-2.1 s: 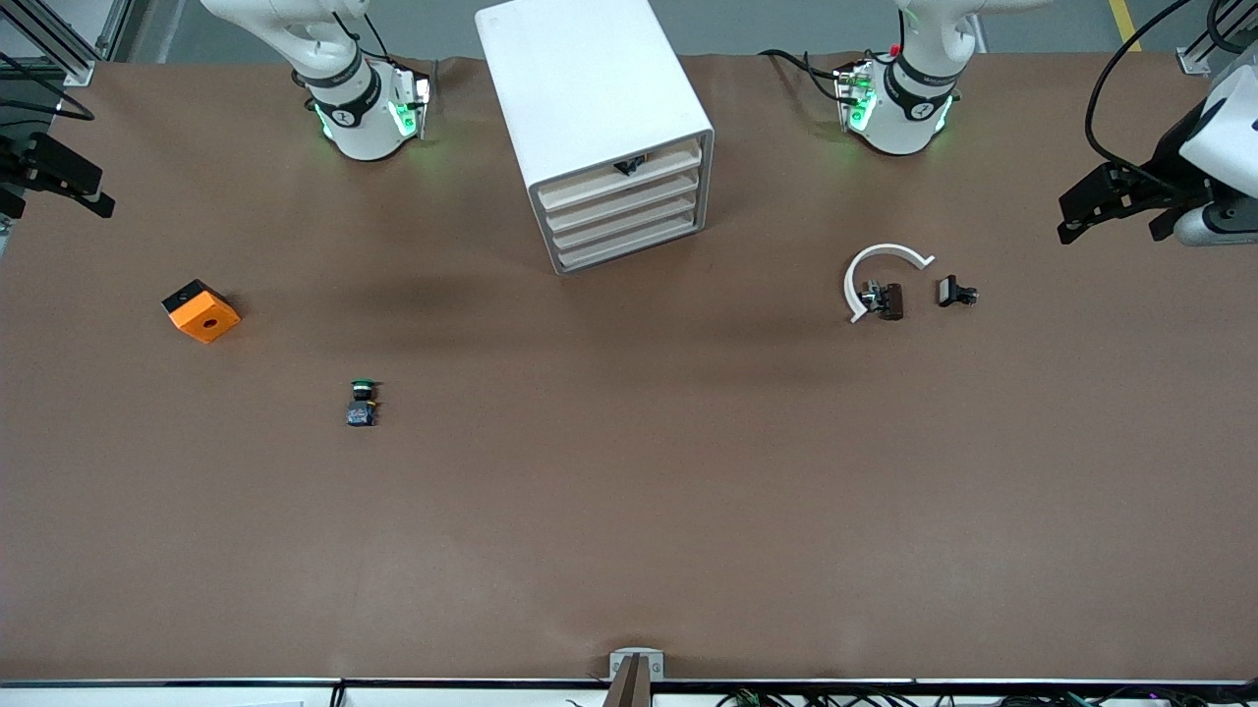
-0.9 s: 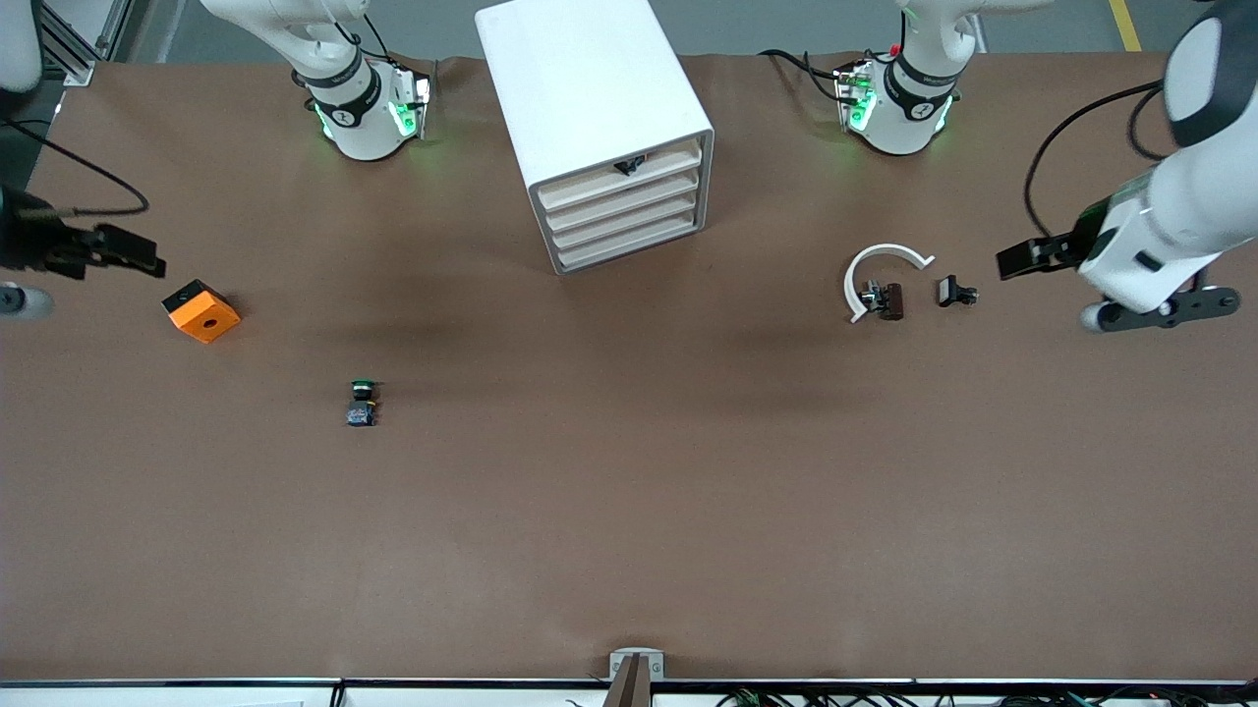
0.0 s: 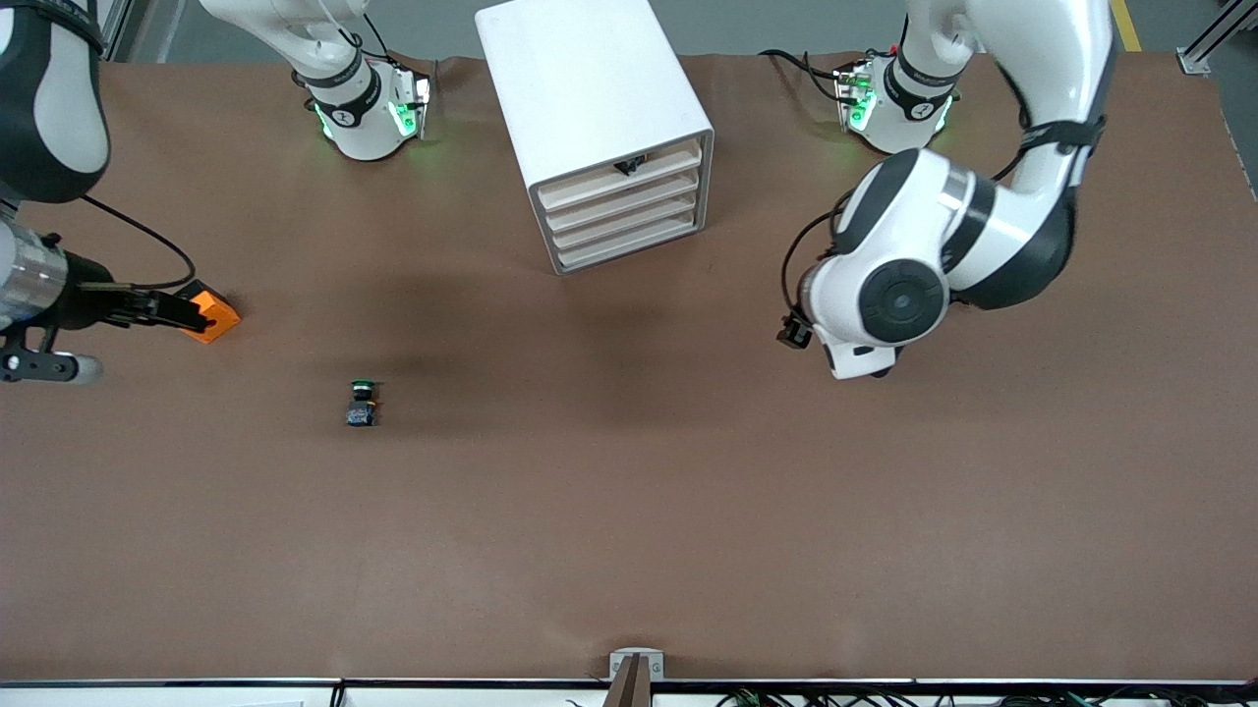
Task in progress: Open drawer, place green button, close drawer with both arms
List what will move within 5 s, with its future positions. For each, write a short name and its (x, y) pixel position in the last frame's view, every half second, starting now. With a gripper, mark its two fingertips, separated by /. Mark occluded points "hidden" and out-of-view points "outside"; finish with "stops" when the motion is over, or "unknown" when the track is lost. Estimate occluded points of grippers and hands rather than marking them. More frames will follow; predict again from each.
green push button: (362, 403) (362, 403) (362, 403) (362, 403) (362, 403) (362, 403) (362, 403) (366, 400) (396, 388) (492, 343) (588, 286)
white cabinet drawer: (613, 187) (613, 187) (613, 187) (613, 187) (613, 187) (613, 187) (616, 193) (627, 226) (637, 251) stops
robot's left gripper: (791, 319)/(823, 264) (735, 305)/(741, 248) (689, 282)/(683, 240) (663, 249)/(653, 217) (644, 236)/(637, 215) (634, 228)/(630, 216) (631, 227)/(629, 222) (645, 271)/(643, 265) (658, 317)/(649, 296) (673, 362)/(655, 318) (775, 393)/(751, 337)
robot's right gripper: (131, 320)/(200, 325) (230, 356)/(289, 363) (294, 378)/(349, 384) (319, 404)/(370, 409) (332, 415)/(382, 419) (338, 417)/(382, 420) (352, 419)/(375, 420) (350, 416)/(372, 418) (384, 403)/(406, 410) (470, 355)/(492, 367) (579, 287)/(598, 302)

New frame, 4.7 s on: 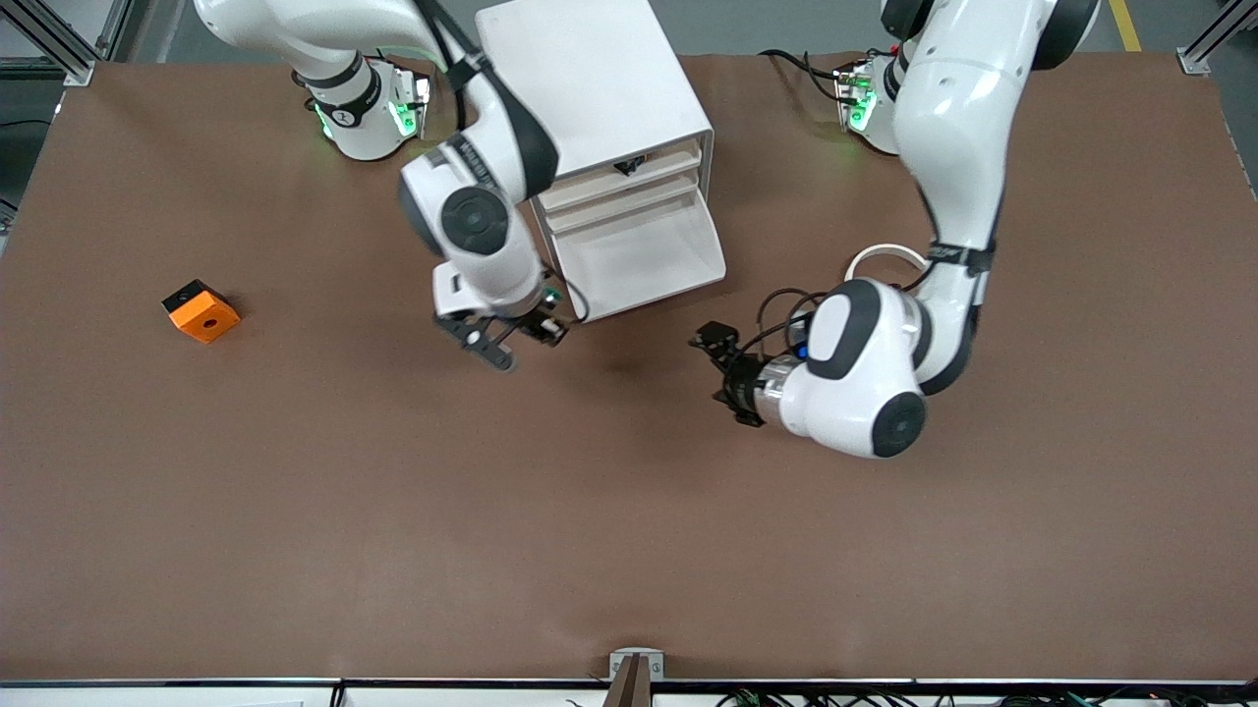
green push button: (543, 316) (626, 261) (642, 257) (654, 257) (655, 257) (655, 257) (655, 257) hidden hidden hidden hidden
white cabinet drawer: (637, 251) (637, 251) (637, 251) (637, 251) (637, 251) (637, 251) (635, 246) (629, 230) (623, 213) (616, 195) (613, 187)
robot's left gripper: (712, 390)/(690, 341) (820, 405)/(799, 347) (877, 405)/(881, 344) (853, 422)/(867, 365) (807, 397)/(835, 348) (760, 376)/(796, 335) (702, 338)/(744, 307) (662, 305)/(707, 282) (621, 252)/(666, 232) (617, 246)/(661, 224) (616, 278)/(660, 251)
robot's right gripper: (521, 324)/(541, 338) (611, 265)/(628, 280) (640, 254)/(656, 269) (640, 261)/(655, 277) (634, 255)/(665, 287) (607, 276)/(651, 306) (474, 344)/(531, 363) (293, 347)/(359, 352) (130, 313)/(202, 310) (64, 309)/(146, 308) (31, 280)/(117, 282)

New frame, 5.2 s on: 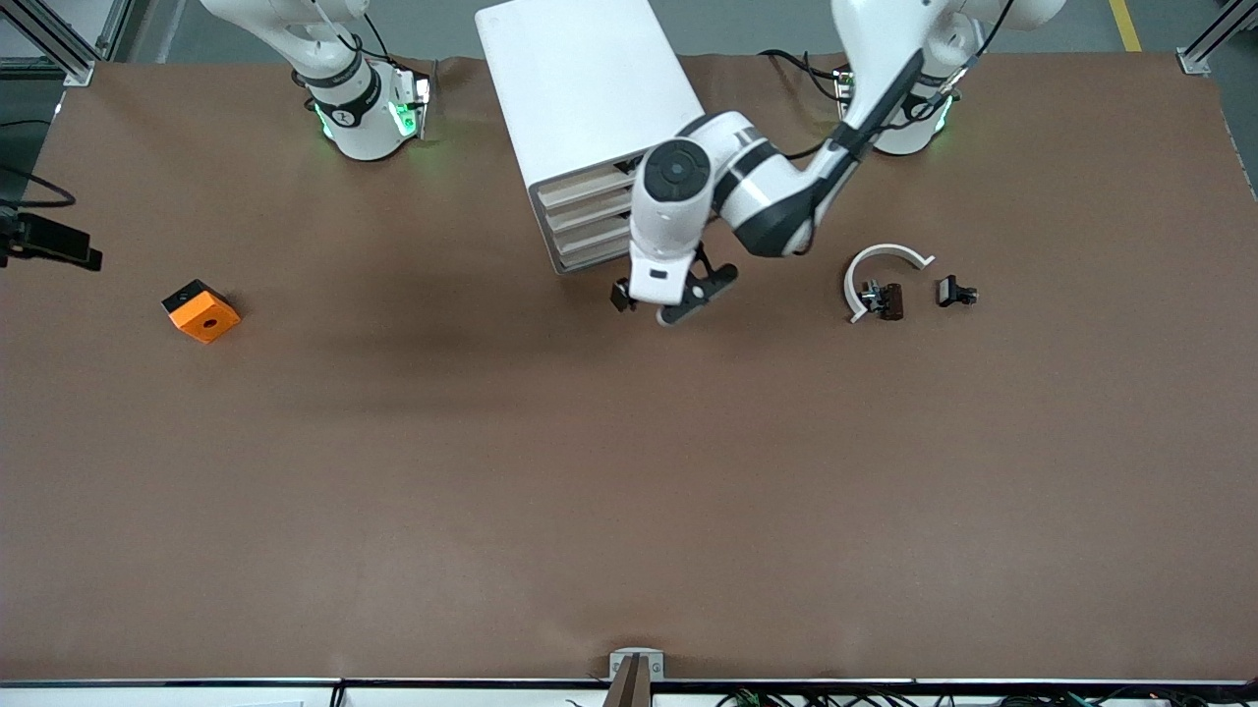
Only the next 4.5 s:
robot's left gripper: (632, 307)/(676, 276) (753, 399)/(798, 357) (941, 428)/(1004, 395) (1107, 357)/(1191, 335) (1167, 277)/(1256, 272) (1137, 234)/(1222, 233) (1066, 235)/(1146, 232) stops
robot's right gripper: (8, 257)/(96, 260) (9, 232)/(96, 234) (47, 205)/(126, 211) (37, 206)/(116, 211) stops

